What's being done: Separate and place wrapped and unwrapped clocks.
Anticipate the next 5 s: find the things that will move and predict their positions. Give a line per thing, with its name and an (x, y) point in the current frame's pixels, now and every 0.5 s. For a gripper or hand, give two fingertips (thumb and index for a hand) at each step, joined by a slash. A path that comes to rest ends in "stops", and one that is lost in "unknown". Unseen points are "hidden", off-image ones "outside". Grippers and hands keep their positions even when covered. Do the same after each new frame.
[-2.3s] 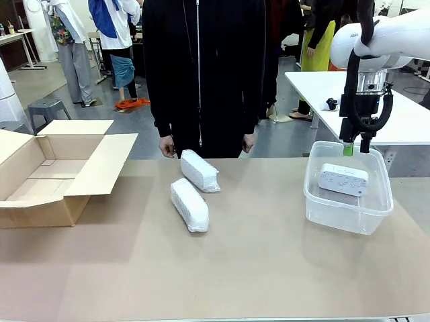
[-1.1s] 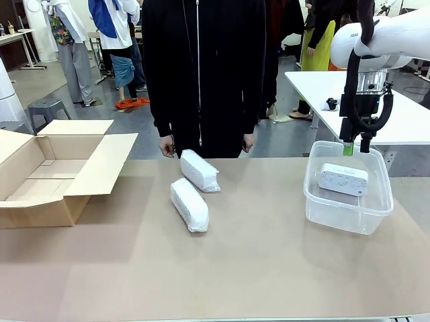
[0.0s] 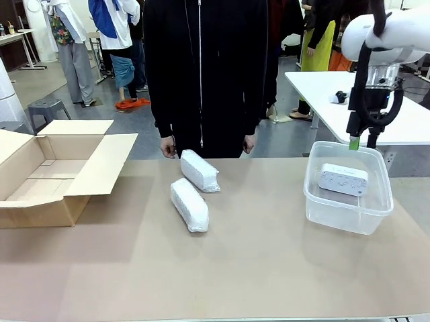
robot's right gripper: (371, 147)/(354, 149) (372, 139)/(355, 138) (358, 129)/(344, 126) (349, 124)/(341, 118) (359, 118)/(353, 121) (355, 101)/(353, 110) (346, 96)/(350, 107) (343, 99)/(348, 110) (336, 111)/(344, 122) (350, 128)/(358, 141) (355, 126)/(360, 137)

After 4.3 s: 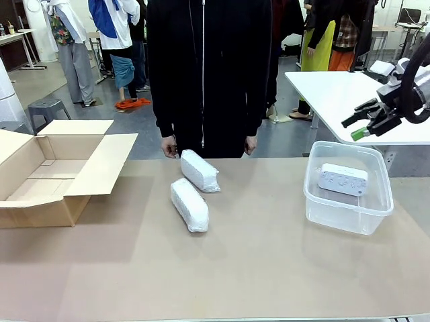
hand on the left: (175, 154)/(175, 158) (175, 154)/(175, 158) (175, 154)/(175, 158) (175, 153)/(175, 157) (177, 143)/(173, 147) (187, 125)/(178, 135) (200, 119)/(190, 138) (201, 118)/(189, 137) (198, 119)/(184, 138) (196, 120)/(184, 138) (193, 121)/(182, 139)
robot's left gripper: outside outside outside outside outside outside outside outside outside outside (12, 110)/(5, 83)
robot's right gripper: (343, 126)/(352, 137) (355, 127)/(361, 139) (355, 124)/(360, 134) stops

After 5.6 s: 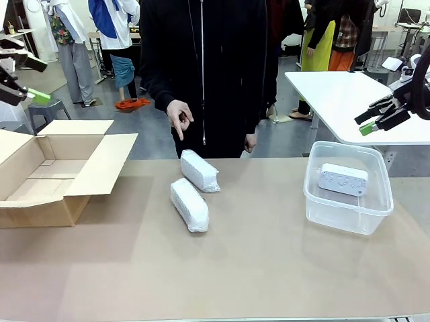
robot's left gripper: (46, 100)/(45, 70) (71, 102)/(76, 74) (95, 107)/(103, 81) (112, 111)/(122, 88) (122, 122)/(131, 102) (127, 132)/(135, 114) (141, 131)/(149, 113) (137, 131)/(145, 113) (138, 131)/(146, 113) (149, 138)/(160, 121) (161, 140)/(177, 127)

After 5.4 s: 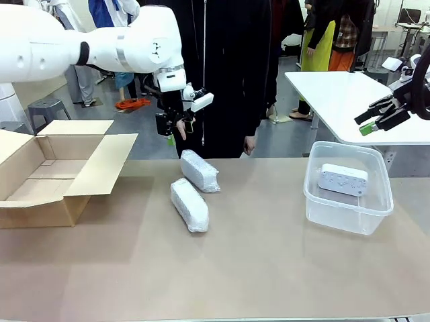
bubble-wrapped white clock: (200, 171) (200, 171) (200, 171) (200, 171) (200, 171) (201, 172) (201, 172) (202, 170) (200, 161) (198, 146) (197, 142)
hand on the left: (194, 121)/(185, 140) (192, 121)/(184, 140) (192, 121)/(184, 140) (191, 122)/(183, 140) (190, 123)/(183, 140) (190, 123)/(183, 140) (190, 123)/(183, 140) (189, 123)/(182, 140) (177, 130)/(171, 140) (172, 149)/(170, 153) (173, 151)/(172, 155)
robot's left gripper: (172, 144)/(189, 132) (182, 155)/(199, 144) (187, 163)/(204, 153) (187, 168)/(204, 158) (188, 169)/(203, 161) (191, 168)/(199, 164) (194, 167)/(196, 166) (194, 167)/(199, 164) (189, 158)/(200, 153) (189, 143)/(194, 141) (185, 134)/(195, 128)

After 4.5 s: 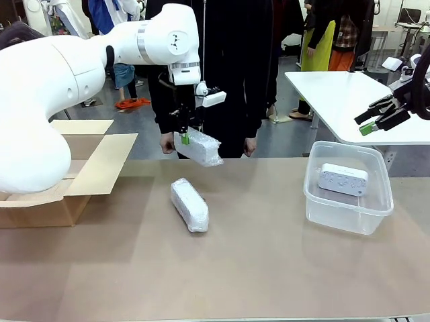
bubble-wrapped white clock: (198, 146) (197, 142) (197, 139) (197, 139) (197, 139) (197, 139) (193, 132) (188, 124) (169, 128) (142, 136) (126, 137)
robot's left gripper: (189, 143)/(194, 141) (185, 134)/(195, 128) (185, 135)/(195, 130) (185, 135)/(195, 130) (185, 135)/(195, 130) (185, 135)/(195, 130) (188, 132)/(191, 130) (181, 122)/(182, 120) (165, 127)/(165, 121) (137, 137)/(136, 134) (124, 142)/(121, 136)

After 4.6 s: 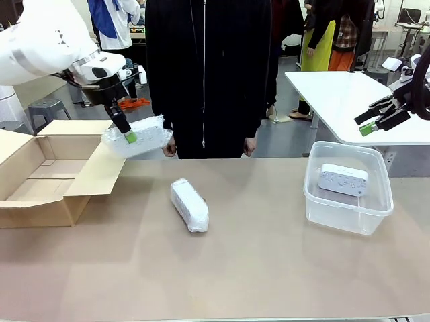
bubble-wrapped white clock: (136, 138) (123, 137) (115, 136) (115, 136) (115, 136) (99, 133) (62, 126) (44, 134) (47, 145) (57, 154) (60, 156)
robot's left gripper: (133, 137)/(133, 136) (121, 141)/(118, 135) (110, 137)/(109, 135) (112, 140)/(107, 133) (112, 140)/(107, 133) (101, 138)/(94, 131) (60, 125)/(49, 122) (47, 134)/(32, 133) (53, 144)/(38, 143) (63, 152)/(48, 152) (67, 153)/(48, 153)

